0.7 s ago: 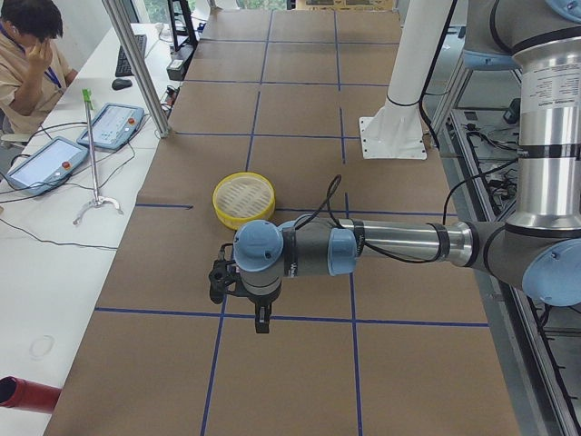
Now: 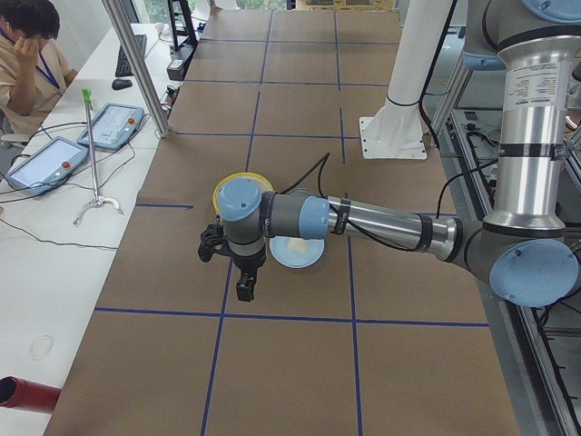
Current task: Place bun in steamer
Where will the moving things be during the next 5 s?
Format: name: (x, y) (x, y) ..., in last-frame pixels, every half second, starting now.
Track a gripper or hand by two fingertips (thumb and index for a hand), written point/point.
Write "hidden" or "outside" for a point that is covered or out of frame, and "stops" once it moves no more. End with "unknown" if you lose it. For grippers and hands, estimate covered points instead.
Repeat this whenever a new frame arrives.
small white bun: (297, 245) (297, 245) (297, 245) (297, 245) (297, 245) (297, 245) (296, 244) (295, 238) (279, 224) (253, 203) (236, 190)
black robot gripper: (244, 300)/(247, 288) (255, 282)/(257, 271) (265, 265)/(268, 255) (275, 250)/(278, 241) (284, 253)/(286, 242) (293, 255)/(295, 243) (298, 255)/(300, 242) (297, 248)/(298, 237) (282, 232)/(283, 223) (256, 210)/(257, 202) (239, 195)/(240, 188)

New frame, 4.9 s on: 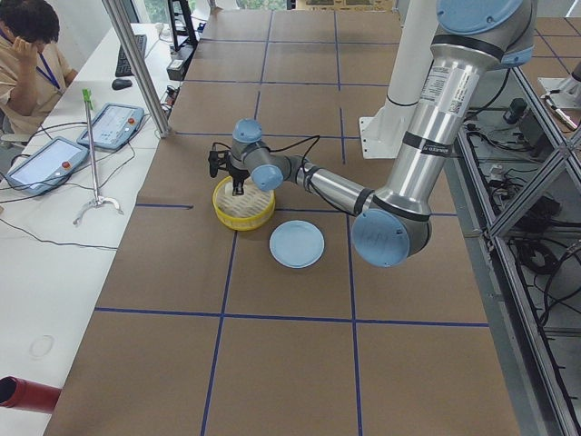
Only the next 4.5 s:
small white bun: (234, 189) (239, 191) (244, 194) (248, 196) hidden hidden hidden (248, 196) stops
black robot gripper: (238, 194)/(239, 187) (243, 197)/(244, 189) (247, 199)/(249, 192) (250, 203)/(252, 195) (241, 216)/(244, 207) (241, 238)/(245, 228) (252, 272)/(256, 262) (263, 307)/(268, 296) (277, 324)/(280, 311) (284, 332)/(287, 318)
person's hand: (18, 42)/(32, 42) (18, 42)/(31, 41) (19, 43)/(30, 41) (19, 43)/(29, 39) (20, 39)/(32, 35) (23, 41)/(35, 39) (27, 51)/(38, 53) (31, 61)/(41, 68) outside outside

